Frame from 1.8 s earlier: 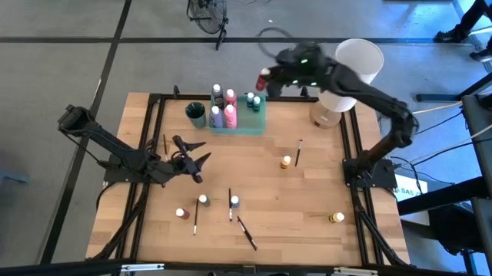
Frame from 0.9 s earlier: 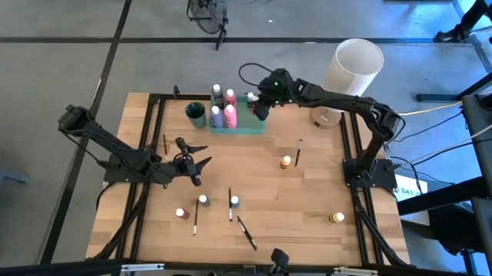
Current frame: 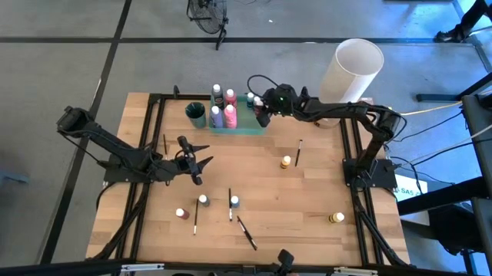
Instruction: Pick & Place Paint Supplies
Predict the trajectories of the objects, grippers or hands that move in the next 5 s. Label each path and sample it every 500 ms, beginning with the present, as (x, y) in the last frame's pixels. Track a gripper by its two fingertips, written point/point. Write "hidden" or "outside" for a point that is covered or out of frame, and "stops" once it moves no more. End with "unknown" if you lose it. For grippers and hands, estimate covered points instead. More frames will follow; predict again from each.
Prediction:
robot's right gripper: (256, 106)/(259, 102) (259, 105)/(262, 101) (258, 107)/(261, 104) (257, 108)/(263, 103) (257, 109)/(265, 102) (256, 113)/(264, 104) (267, 130)/(276, 123) (287, 146)/(299, 143) (296, 143)/(308, 142) stops

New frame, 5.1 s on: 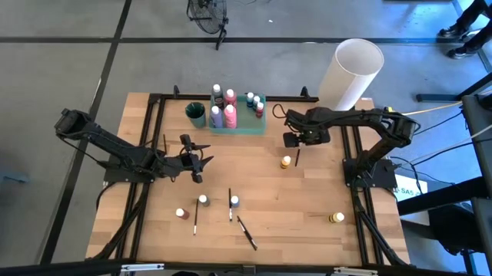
black paintbrush: (298, 153) (298, 153) (298, 153) (298, 153) (298, 153) (299, 153) (302, 153) (304, 154) (299, 147) (294, 138) (269, 148)
robot's left gripper: (211, 146)/(214, 156) (211, 146)/(214, 156) (211, 146)/(214, 156) (211, 146)/(214, 156) (211, 146)/(214, 156) (211, 146)/(214, 156) (211, 146)/(214, 156) (211, 146)/(214, 156) (211, 146)/(214, 156) (212, 149)/(215, 160) (220, 161)/(221, 173)
robot's right gripper: (296, 145)/(308, 144) (295, 142)/(307, 142) (295, 142)/(306, 142) (299, 141)/(308, 142) (300, 143)/(308, 143) (302, 143)/(305, 143) (302, 142)/(303, 142) (302, 141)/(302, 141) (297, 136)/(297, 136) (288, 122)/(288, 122) (257, 129)/(257, 129)

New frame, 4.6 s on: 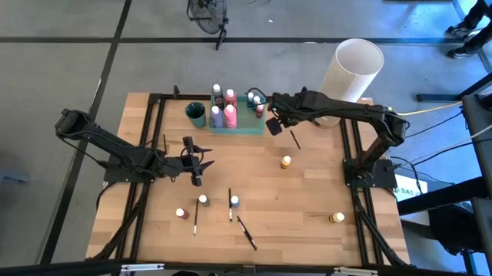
black paintbrush: (293, 136) (263, 151) (233, 166) (228, 168) (226, 168) (225, 168) (225, 167) (225, 167) (225, 168) (227, 169) (229, 169)
robot's left gripper: (213, 151)/(215, 161) (221, 162)/(221, 173) (223, 165)/(223, 177) (226, 164)/(225, 177) (228, 164)/(226, 176) (232, 160)/(231, 173) (237, 163)/(236, 175) (238, 165)/(237, 174) (238, 168)/(238, 169) stops
robot's right gripper: (285, 120)/(285, 120) (251, 133)/(251, 133) (229, 166)/(229, 166) (223, 171)/(223, 171) (222, 169)/(222, 169) (222, 168)/(222, 168) (223, 167)/(223, 167) (223, 167)/(223, 167) (223, 168)/(223, 168) (223, 165)/(223, 164) (226, 170)/(225, 166)

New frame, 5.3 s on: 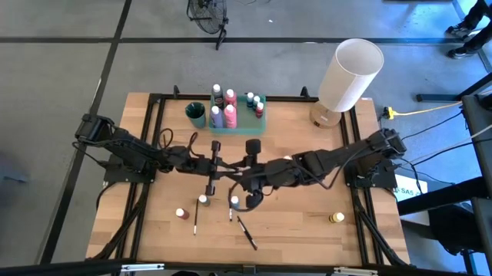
black paintbrush: (231, 172) (218, 151) (197, 126) (188, 113) (191, 109) stops
robot's left gripper: (239, 171)/(239, 172) (226, 153)/(226, 154) (199, 128)/(199, 128) (189, 108)/(189, 108) (193, 107)/(193, 107) (196, 107)/(197, 108) stops
robot's right gripper: (226, 175)/(226, 166) (236, 180)/(237, 171) (238, 180)/(238, 172) (234, 178)/(234, 169) (234, 176)/(234, 167) stops

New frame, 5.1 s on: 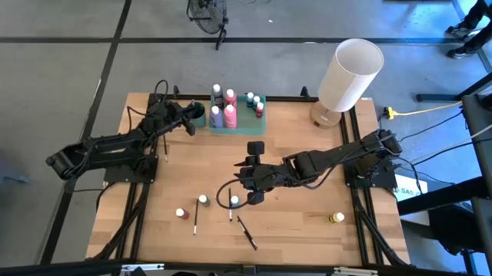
robot's left gripper: (196, 107)/(197, 109) (195, 107)/(198, 109) (194, 106)/(198, 110) (194, 106)/(199, 110) (196, 108)/(200, 112) (196, 104)/(200, 108) (205, 120)/(206, 126) (202, 128)/(201, 136) (193, 132)/(193, 140) (176, 145)/(179, 150) (164, 151)/(168, 156)

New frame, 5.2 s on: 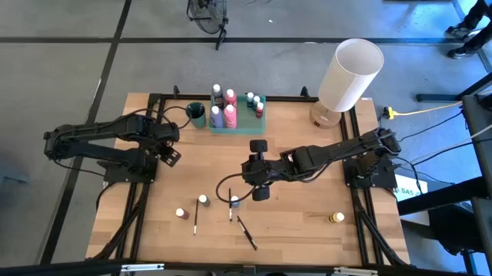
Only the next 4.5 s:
robot's left gripper: (165, 153)/(170, 157) (166, 153)/(172, 156) (152, 147)/(159, 148) (154, 145)/(161, 147) (161, 150)/(168, 151) (163, 153)/(170, 154) (163, 158)/(170, 160) (165, 159)/(170, 160) (167, 161)/(171, 162) (168, 162)/(172, 163)
robot's right gripper: (242, 173)/(242, 165) (250, 173)/(249, 165) (251, 166)/(249, 158) (249, 167)/(247, 160) (251, 172)/(249, 165) stops

